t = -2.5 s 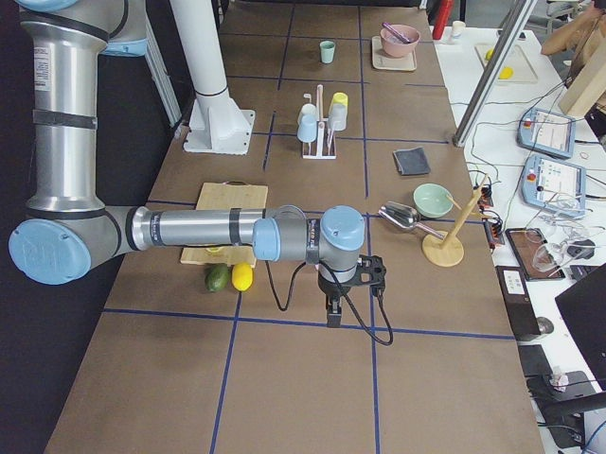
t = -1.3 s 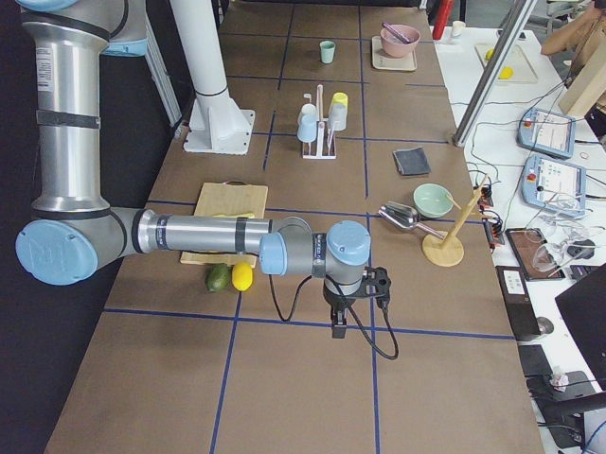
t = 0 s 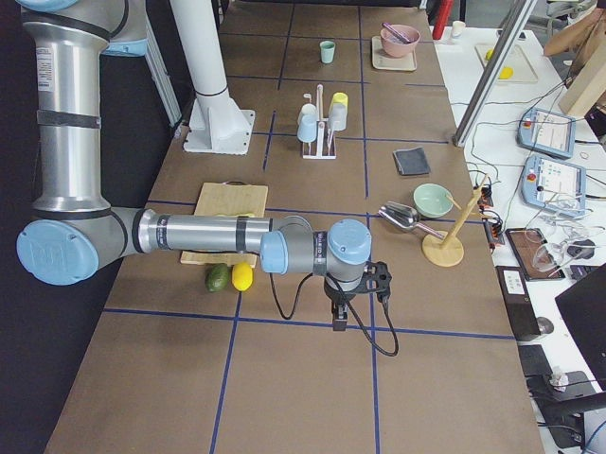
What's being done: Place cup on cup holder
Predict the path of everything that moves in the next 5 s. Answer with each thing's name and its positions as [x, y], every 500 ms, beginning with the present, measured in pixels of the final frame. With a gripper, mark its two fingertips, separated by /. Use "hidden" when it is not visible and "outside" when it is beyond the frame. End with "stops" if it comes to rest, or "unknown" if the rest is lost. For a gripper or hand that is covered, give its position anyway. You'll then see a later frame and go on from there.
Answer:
robot's left gripper: outside/[345, 4] [354, 3]/[350, 12] [355, 31]/[348, 40] [355, 45]/[347, 53] [349, 49]/[342, 57] [343, 49]/[337, 58] [337, 49]/[332, 58] [334, 49]/[329, 58] [331, 48]/[326, 58] [327, 50]/[322, 60] [324, 52]/[320, 59]
robot's right gripper: [337, 290]/[338, 323] [343, 262]/[350, 291] [334, 238]/[344, 263] [330, 215]/[344, 235] [327, 213]/[346, 227] [330, 223]/[350, 237] [323, 234]/[345, 247] [321, 241]/[343, 255] [318, 246]/[338, 259] [315, 251]/[336, 265] [314, 254]/[334, 268]

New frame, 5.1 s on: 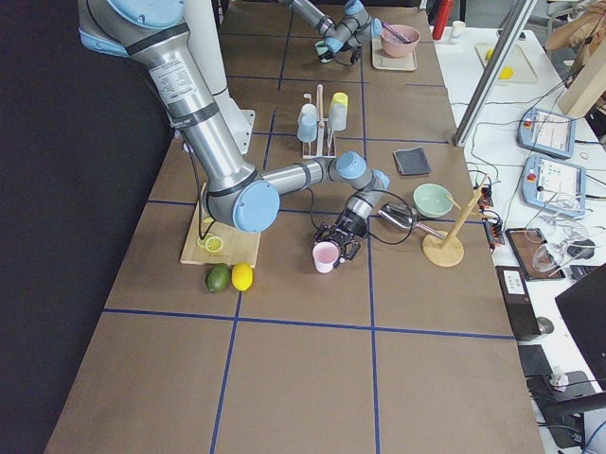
pink cup: [325, 256] [329, 235] [334, 213] [342, 180] [352, 143] [357, 109] [348, 88] [345, 84] [345, 93] [342, 99] [340, 102]
mint green cup: [325, 51] [336, 47] [347, 44] [356, 44] [364, 45] [368, 46] [351, 42] [329, 46] [311, 59] [309, 71] [308, 79]
robot's left gripper: [323, 52]/[320, 59] [328, 48]/[324, 55] [343, 43]/[337, 48] [371, 52]/[361, 55] [384, 58]/[370, 61] [379, 53]/[362, 57] [360, 45]/[343, 52] [337, 51]/[321, 59] [320, 55]/[305, 64] [319, 72]/[305, 80] [319, 81]/[305, 88]
robot's right gripper: [314, 254]/[334, 268] [317, 251]/[334, 262] [326, 221]/[343, 230] [335, 187]/[352, 198] [349, 150]/[364, 162] [351, 99]/[368, 109] [337, 82]/[354, 90] [336, 91]/[353, 98] [337, 93]/[352, 101] [335, 100]/[350, 107] [333, 103]/[348, 111]

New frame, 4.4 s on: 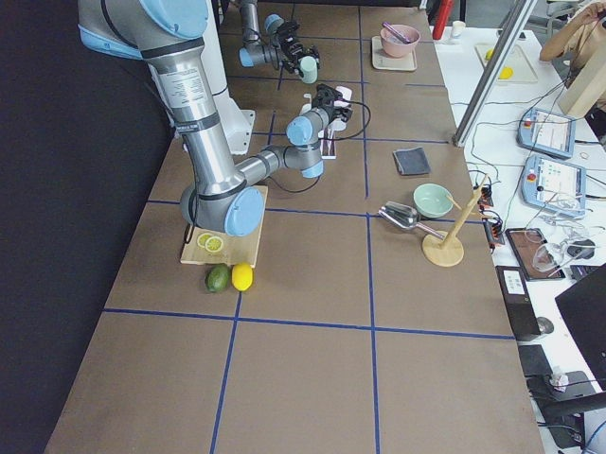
pink cup: [342, 98] [341, 101] [340, 104] [339, 108] [336, 125] stops
mint green cup: [309, 69] [308, 77] [308, 84] [310, 87] [309, 89] [307, 103] stops
robot's left gripper: [319, 69]/[305, 76] [319, 79]/[305, 86] [319, 85]/[305, 91] [320, 88]/[306, 94] [322, 87]/[305, 94] [325, 82]/[306, 91] [341, 66]/[323, 78] [353, 63]/[335, 76] [375, 48]/[359, 58] [376, 13]/[367, 23] [354, 9]/[349, 17]
robot's right gripper: [335, 99]/[350, 106] [333, 103]/[349, 110] [332, 104]/[347, 111] [330, 104]/[347, 112] [328, 104]/[348, 114] [337, 106]/[355, 119] [346, 127]/[360, 145] [342, 182]/[343, 206] [324, 258]/[317, 288] [306, 295]/[299, 329] [303, 301]/[296, 336]

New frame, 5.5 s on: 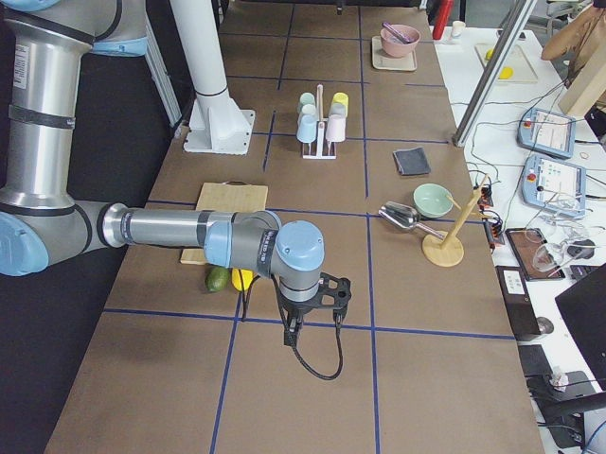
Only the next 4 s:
robot's left gripper: [343, 7]/[340, 16] outside/[336, 7] outside stops
robot's right gripper: [302, 305]/[294, 339] [302, 309]/[294, 344] [302, 307]/[300, 343] [300, 311]/[299, 347] [308, 307]/[304, 343] [312, 303]/[308, 338] stops

